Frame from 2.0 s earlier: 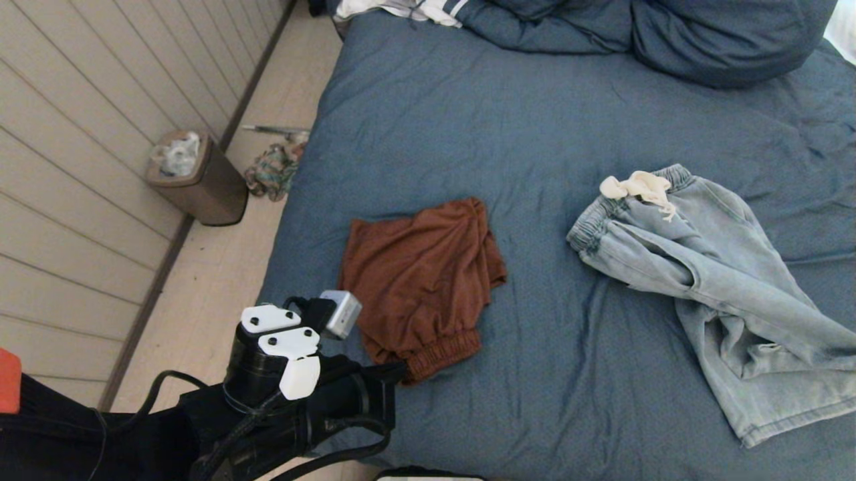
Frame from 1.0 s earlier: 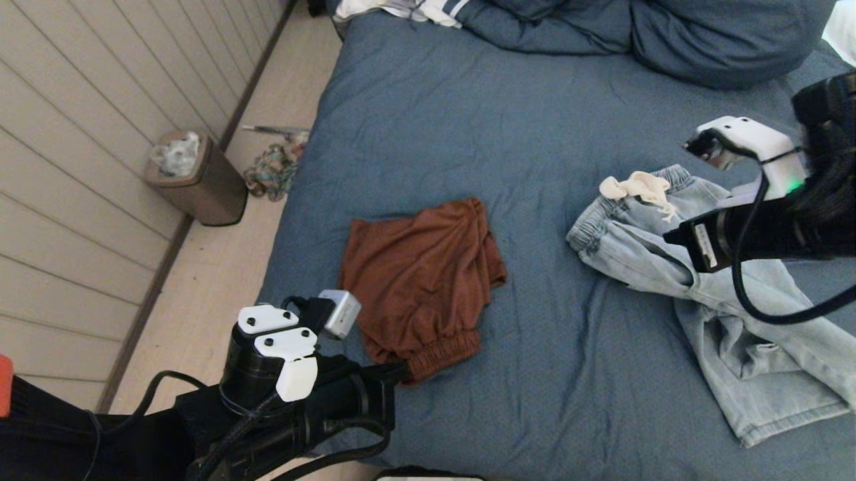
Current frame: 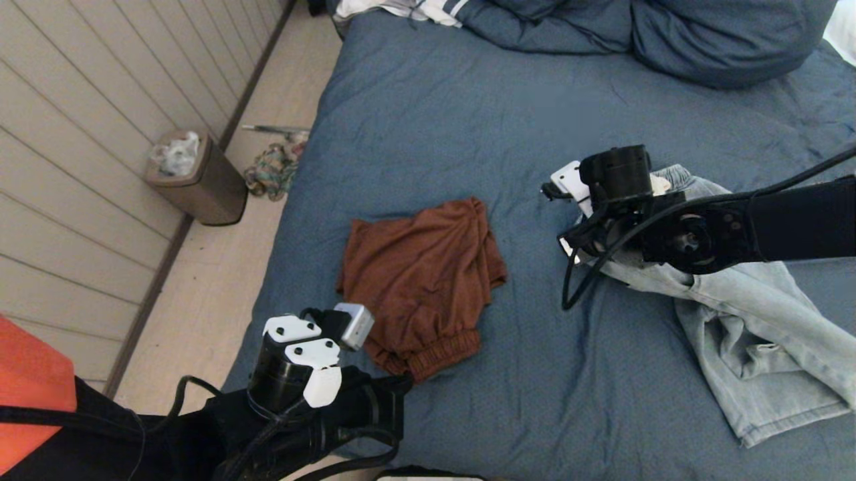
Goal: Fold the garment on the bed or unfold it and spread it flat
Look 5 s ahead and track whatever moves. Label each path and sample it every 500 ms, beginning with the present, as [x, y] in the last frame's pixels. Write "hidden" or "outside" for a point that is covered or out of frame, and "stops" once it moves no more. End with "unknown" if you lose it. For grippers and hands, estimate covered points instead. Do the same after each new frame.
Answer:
light blue denim shorts: [733, 297] [733, 297] [733, 297] [737, 295] [744, 292] stops
robot's left gripper: [395, 385] [398, 383] [399, 388] [399, 389] [402, 392] [402, 392] [402, 391] [402, 391] [401, 386] [403, 399] [407, 406]
robot's right gripper: [595, 230] [585, 240] [587, 233] [615, 206] [727, 149] [758, 135] [753, 150] [762, 129] [758, 196] [816, 323] [835, 359]

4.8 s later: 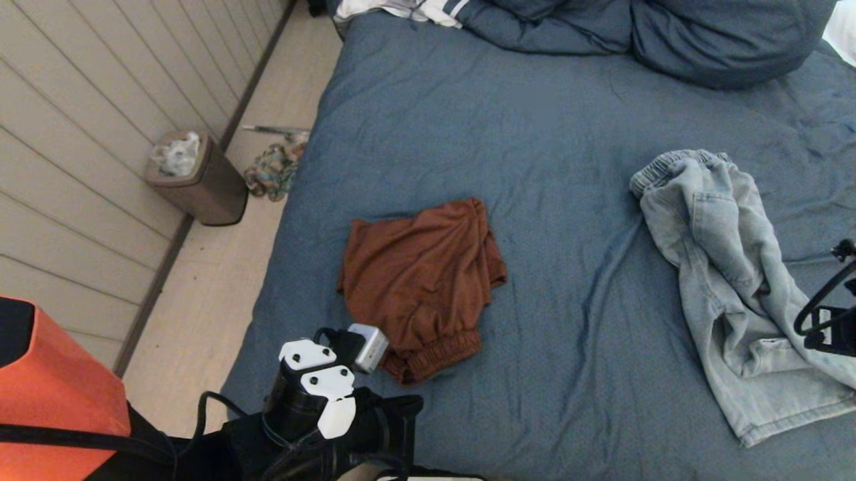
robot's right gripper: [842, 351] [814, 359] [798, 338] [775, 348] [779, 355] [777, 359] [806, 364] [835, 399] [828, 437] [820, 443] [818, 423]

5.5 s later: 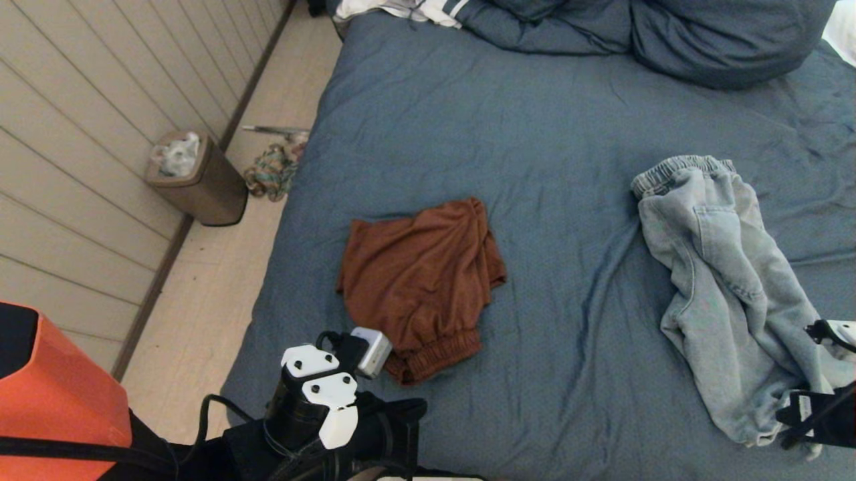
robot's left gripper: [410, 409] [410, 408] [410, 410] [410, 412] [410, 412] [410, 406] [389, 349] [389, 365] [393, 375] [400, 385] [402, 390]
robot's right gripper: [818, 425] [817, 374] [803, 383] [847, 344] outside outside [782, 272] [843, 324] outside outside outside

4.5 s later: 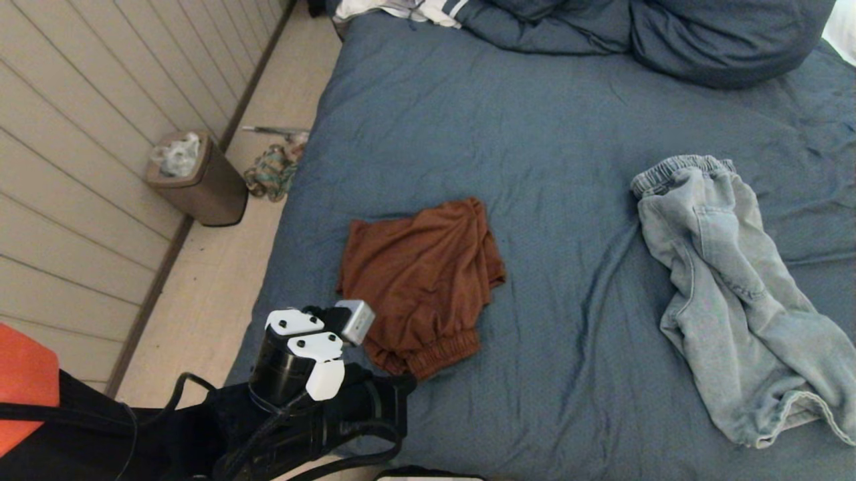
robot's left gripper: [399, 385] [402, 389] [404, 391] [405, 395] [405, 395] [404, 397] [404, 398] [405, 397] [405, 396] [402, 336] [393, 282]
robot's right gripper: outside outside outside outside outside outside outside outside outside outside [765, 189]

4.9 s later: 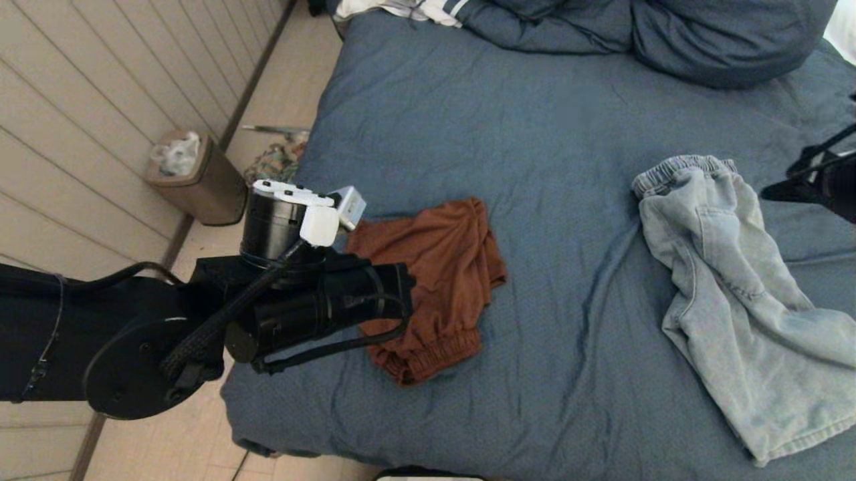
light blue denim shorts: [749, 309] [749, 309] [749, 309] [749, 309] [747, 308] [729, 304] [669, 294] [633, 293] [608, 303] [594, 307] [588, 307]
robot's left gripper: [398, 282] [366, 301] [365, 317] [372, 327] [374, 334] [373, 338] [373, 339] [374, 342] [377, 344] [376, 345] [376, 336]
robot's right gripper: [785, 198] [719, 163] [678, 189] [657, 211] [647, 213] [612, 205] [552, 207] [501, 244] [483, 270] [470, 296] [481, 254]

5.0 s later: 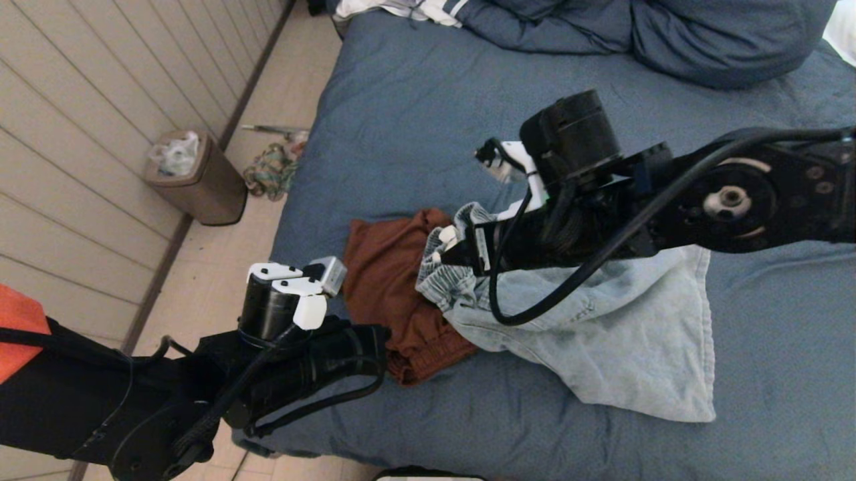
light blue denim shorts: [588, 307] [588, 307] [588, 307] [588, 307] [588, 307] [588, 307] [588, 307] [588, 307] [588, 307] [583, 300] [578, 293]
robot's left gripper: [376, 336] [390, 258] [438, 174] [482, 217] [487, 239] [479, 235] [472, 235] [485, 245] [479, 238] [460, 192] [446, 180]
robot's right gripper: [481, 254] [603, 216] [673, 223] [673, 242] [661, 249] [658, 256] stops

